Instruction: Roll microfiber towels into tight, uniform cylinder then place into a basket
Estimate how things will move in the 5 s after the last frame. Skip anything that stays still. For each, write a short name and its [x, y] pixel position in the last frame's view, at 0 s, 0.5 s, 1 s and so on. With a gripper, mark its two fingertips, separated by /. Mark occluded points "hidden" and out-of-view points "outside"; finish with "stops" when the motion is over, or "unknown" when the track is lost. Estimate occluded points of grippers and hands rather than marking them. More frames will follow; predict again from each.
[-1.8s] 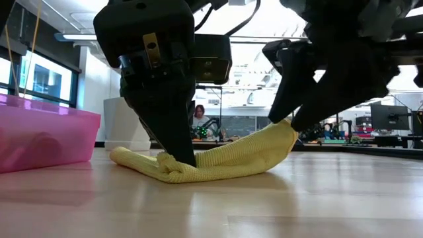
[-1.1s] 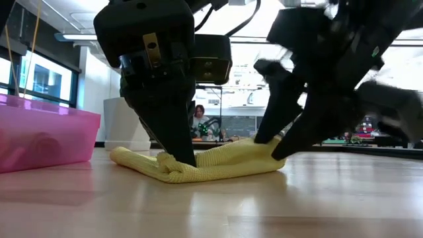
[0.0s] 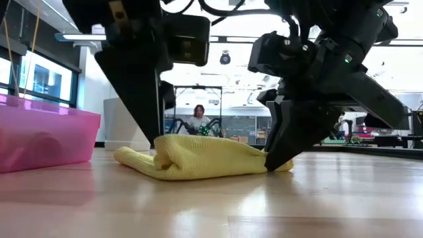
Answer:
yellow microfiber towel: [202, 158] [208, 155] [210, 156] [210, 160] [201, 158] [193, 156] [215, 151] [236, 147] [226, 151] [222, 153] [215, 153]
left gripper: [157, 147]/[162, 143] [167, 132]/[176, 127] [166, 142]/[175, 135] [158, 169]/[166, 159] [148, 160]/[149, 152] [145, 152]/[142, 146] [185, 144]/[181, 140] [216, 138]/[211, 136] [198, 148]/[193, 144] [196, 149]/[189, 145] [182, 153]/[177, 148]
right gripper: [270, 171]/[266, 155] [262, 168]/[265, 158] [259, 167]/[264, 159] [258, 167]/[264, 159] [255, 157]/[262, 152] [251, 153]/[258, 148] [264, 151]/[269, 146] [277, 145]/[280, 142] [267, 146]/[272, 143] [267, 154]/[272, 149] [257, 148]/[263, 144]

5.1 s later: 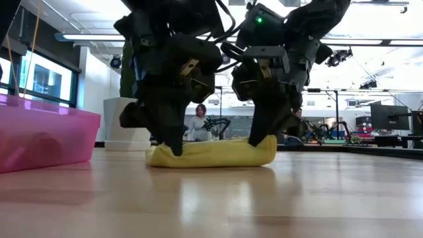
yellow microfiber towel: [213, 153] [202, 153] [199, 153] [197, 155] [195, 157] [207, 155] [233, 155] [232, 158] [228, 158] [226, 158] [207, 156]
left gripper: [178, 155]/[173, 150] [162, 161]/[159, 154] [157, 162]/[153, 156] [157, 162]/[154, 156] [162, 161]/[159, 155] [179, 158]/[178, 152] [180, 147]/[185, 142] [158, 145]/[172, 138] [165, 148]/[184, 138] [166, 158]/[182, 147] [141, 156]/[150, 146]
right gripper: [253, 146]/[259, 143] [258, 137]/[258, 133] [259, 133]/[249, 127] [254, 154]/[239, 138] [250, 166]/[242, 149] [252, 165]/[254, 153] [277, 166]/[280, 158] [285, 167]/[289, 159] [277, 167]/[284, 159] [275, 167]/[281, 159] [268, 167]/[275, 158]

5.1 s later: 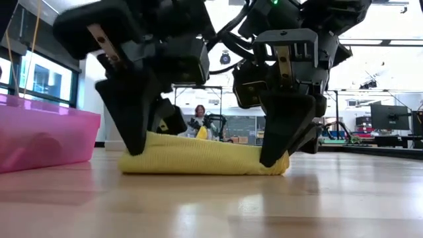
yellow microfiber towel: [202, 156] [204, 161] [198, 161] [195, 161] [196, 160] [189, 157] [186, 149] [190, 153] [185, 157] [178, 156] [173, 155]
left gripper: [135, 155]/[142, 145] [135, 166]/[143, 155] [122, 167]/[132, 158] [120, 165]/[131, 156] [125, 164]/[135, 155] [124, 162]/[134, 153] [123, 160]/[134, 152] [125, 160]/[135, 152] [126, 160]/[136, 152] [126, 160]/[136, 152] [125, 157]/[135, 149]
right gripper: [266, 167]/[274, 158] [266, 167]/[274, 158] [286, 154]/[277, 144] [270, 126]/[253, 117] [305, 174]/[261, 147] [269, 173]/[243, 143] [264, 137]/[250, 114] [291, 158]/[258, 138] [277, 172]/[244, 152] [251, 165]/[228, 142] [238, 168]/[222, 146]

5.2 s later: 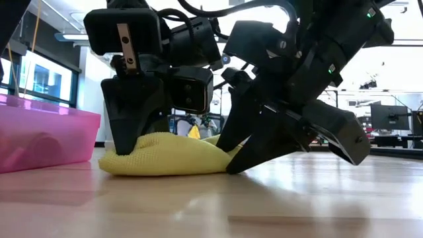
yellow microfiber towel: [171, 155] [177, 156] [208, 160] [233, 157] [231, 156] [213, 151] [190, 145] [213, 147] [237, 150] [254, 151] [250, 152]
left gripper: [124, 155]/[134, 147] [122, 155]/[133, 147] [133, 154]/[144, 146] [134, 140]/[148, 134] [105, 146]/[127, 142] [113, 128]/[130, 126] [129, 104]/[139, 105] [147, 108]/[159, 106] [164, 111]/[178, 107] [184, 119]/[198, 114] [205, 143]/[216, 136]
right gripper: [230, 173]/[220, 151] [239, 172]/[235, 155] [270, 170]/[268, 156] [289, 166]/[288, 154] [280, 162]/[283, 152] [253, 148]/[259, 142] [221, 132]/[231, 130] [248, 137]/[255, 134] [275, 143]/[278, 138] [296, 147]/[296, 141] [291, 146]/[292, 140]

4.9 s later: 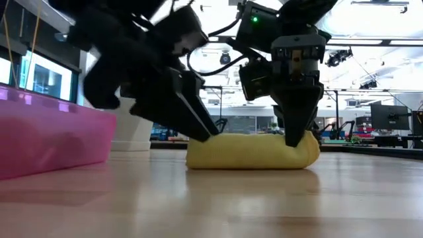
yellow microfiber towel: [251, 151] [247, 153] [243, 154] [238, 154] [233, 154] [227, 153] [221, 155] [230, 155] [253, 153] [251, 150] [251, 155]
left gripper: [204, 141]/[217, 134] [209, 152]/[213, 145] [214, 163]/[210, 155] [211, 159]/[205, 153] [207, 155]/[201, 150] [204, 151]/[196, 147] [204, 151]/[197, 147] [207, 140]/[200, 136] [213, 113]/[206, 111] [210, 117]/[212, 114] [204, 153]/[204, 147]
right gripper: [291, 146]/[293, 140] [289, 143]/[288, 138] [286, 141]/[284, 136] [290, 143]/[280, 135] [294, 146]/[277, 135] [297, 148]/[274, 135] [277, 169]/[264, 150] [281, 167]/[275, 152] [306, 164]/[301, 151] [291, 145]/[296, 141] [291, 147]/[296, 142]

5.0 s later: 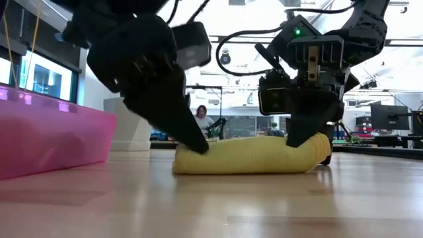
yellow microfiber towel: [251, 155] [249, 155] [248, 157] [251, 155] [254, 153] [255, 152] [256, 154] [239, 122] [212, 66] [141, 46] [61, 66]
left gripper: [204, 153]/[204, 147] [202, 161]/[192, 157] [202, 161]/[193, 157] [202, 146]/[194, 144] [202, 130]/[194, 130] [202, 120]/[207, 117] [205, 158]/[205, 149] [191, 135]/[185, 127] [165, 71]/[154, 69] [95, 42]/[85, 40] [15, 56]/[9, 48]
right gripper: [291, 147]/[296, 142] [293, 132]/[288, 132] [321, 145]/[290, 136] [316, 154]/[297, 143] [312, 162]/[304, 150] [307, 163]/[304, 151] [305, 163]/[303, 151] [312, 141]/[306, 127] [324, 104]/[312, 86] [348, 79]/[330, 71] [372, 74]/[352, 83]

